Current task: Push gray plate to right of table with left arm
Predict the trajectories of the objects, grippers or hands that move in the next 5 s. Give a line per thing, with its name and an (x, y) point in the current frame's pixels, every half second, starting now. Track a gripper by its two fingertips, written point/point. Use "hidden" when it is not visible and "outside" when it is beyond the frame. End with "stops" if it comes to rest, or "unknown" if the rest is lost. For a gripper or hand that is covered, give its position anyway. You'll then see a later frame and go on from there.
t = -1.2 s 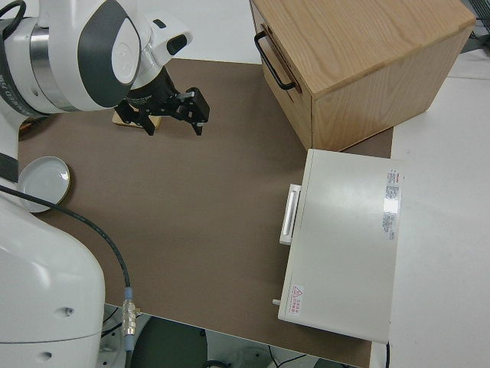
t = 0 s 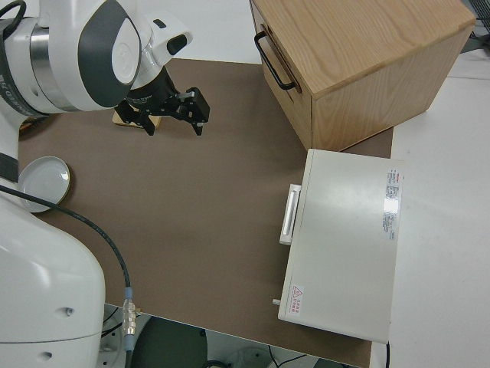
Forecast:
gray plate: (43, 184) (43, 184) (43, 184) (44, 184) (44, 185) (58, 188) (77, 192) (107, 195) (139, 199) (153, 203) (165, 207)
left gripper: outside outside (20, 179)/(17, 189) (22, 181)/(19, 188) (23, 183)/(22, 187) (37, 186)/(36, 189) (55, 190)/(54, 193) (84, 195)/(83, 198) (114, 200)/(112, 204) (128, 205)/(126, 208) (139, 207)/(135, 210)

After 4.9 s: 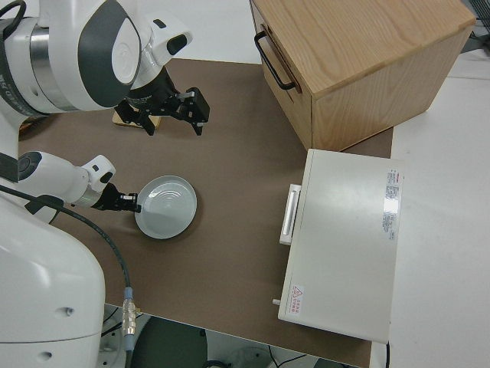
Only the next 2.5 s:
left gripper: (140, 209)/(139, 212) (130, 198)/(115, 201) (121, 189)/(95, 192) outside outside outside

